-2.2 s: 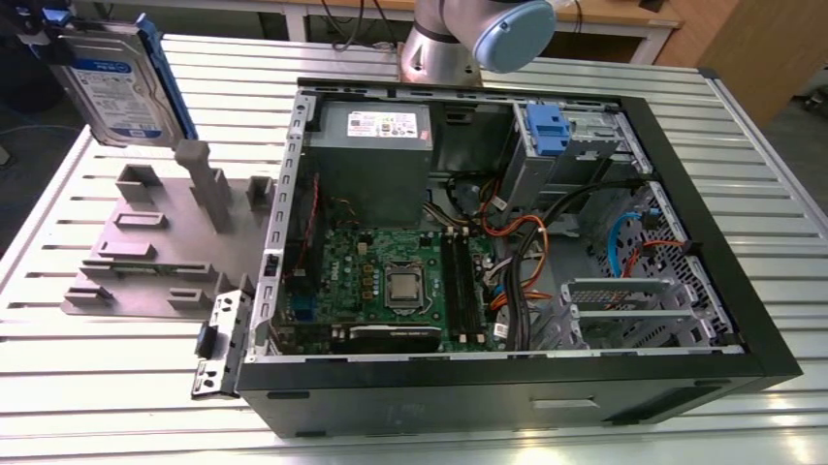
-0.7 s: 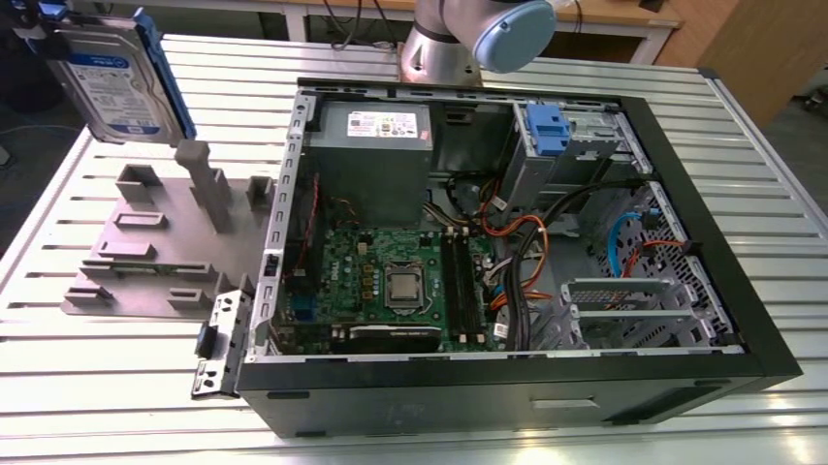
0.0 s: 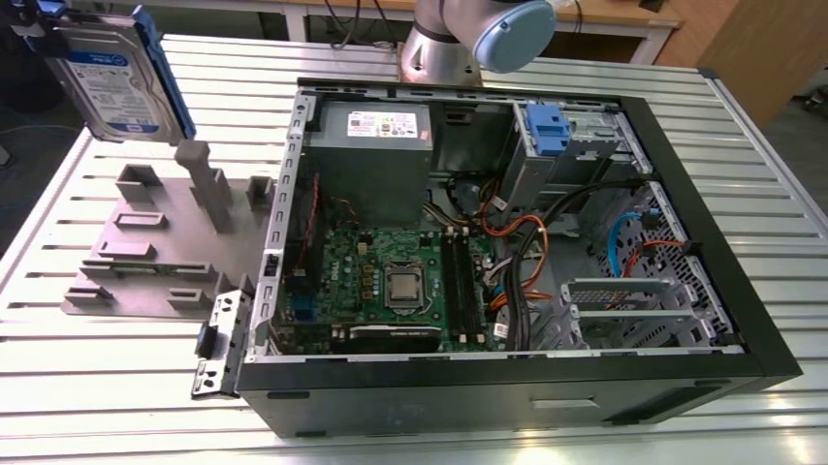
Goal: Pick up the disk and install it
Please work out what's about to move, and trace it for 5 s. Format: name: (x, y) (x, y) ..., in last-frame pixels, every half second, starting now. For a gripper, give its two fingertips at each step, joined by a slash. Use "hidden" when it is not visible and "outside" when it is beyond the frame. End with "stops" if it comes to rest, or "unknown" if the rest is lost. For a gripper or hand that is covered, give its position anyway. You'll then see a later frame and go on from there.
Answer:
gripper: (73, 41)/(59, 56) (72, 40)/(58, 55) (72, 38)/(57, 53) (70, 36)/(56, 52) (70, 35)/(56, 50) (69, 33)/(54, 48) (68, 31)/(53, 46) (67, 29)/(52, 45) (66, 27)/(51, 43) stops

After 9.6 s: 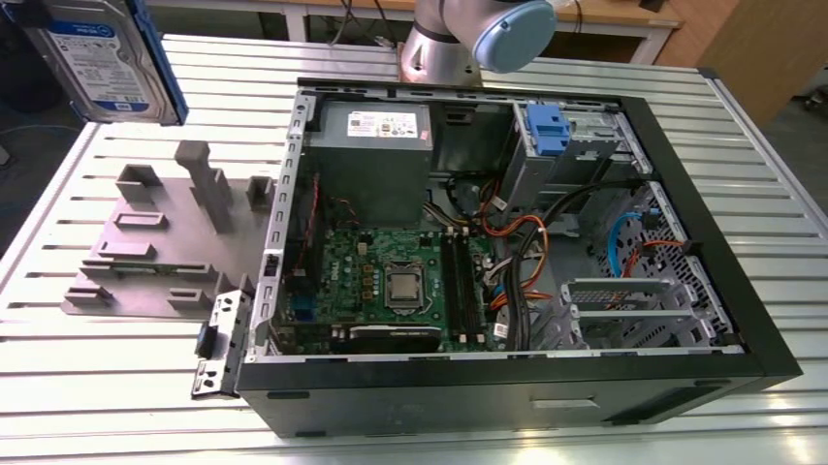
hard disk in blue caddy: (106, 54) (104, 52) (103, 50) (102, 48) (101, 46) (101, 44) (99, 41) (97, 38) (96, 35) (94, 33) (92, 29)
gripper: (56, 12)/(42, 27) (55, 10)/(40, 25) (53, 7)/(39, 22) (52, 5)/(37, 20) (51, 3)/(36, 18) outside/(34, 15) outside/(31, 11) outside/(29, 7) outside/(27, 3) outside outside

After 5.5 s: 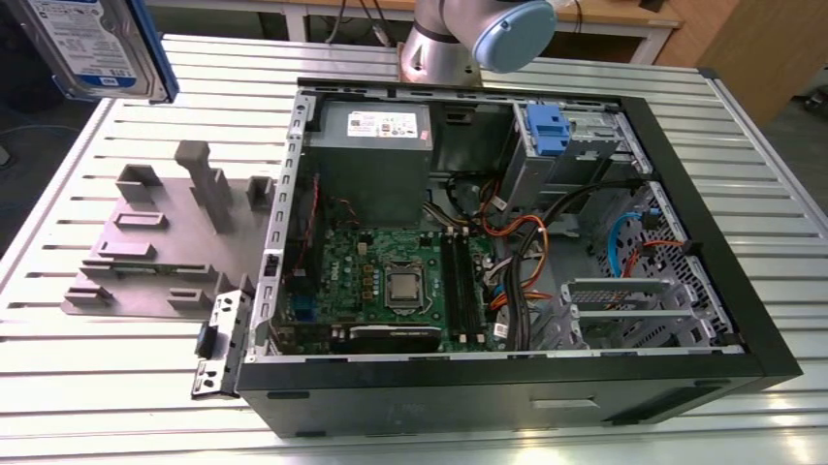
hard disk in blue caddy: (89, 25) (87, 21) (85, 17) (84, 13) (82, 9) (81, 6) (79, 4) (77, 2) stops

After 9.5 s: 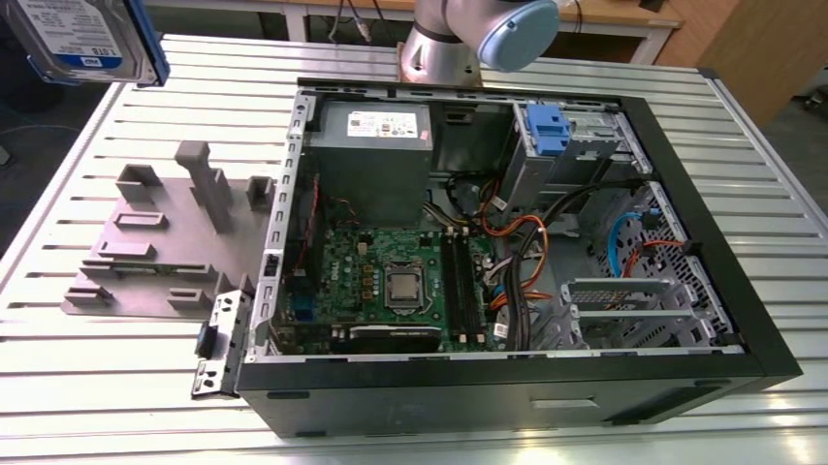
hard disk in blue caddy: (70, 3) (70, 3) (69, 4) (65, 8) (67, 10) (73, 11) (80, 12) (83, 12) (86, 12) stops

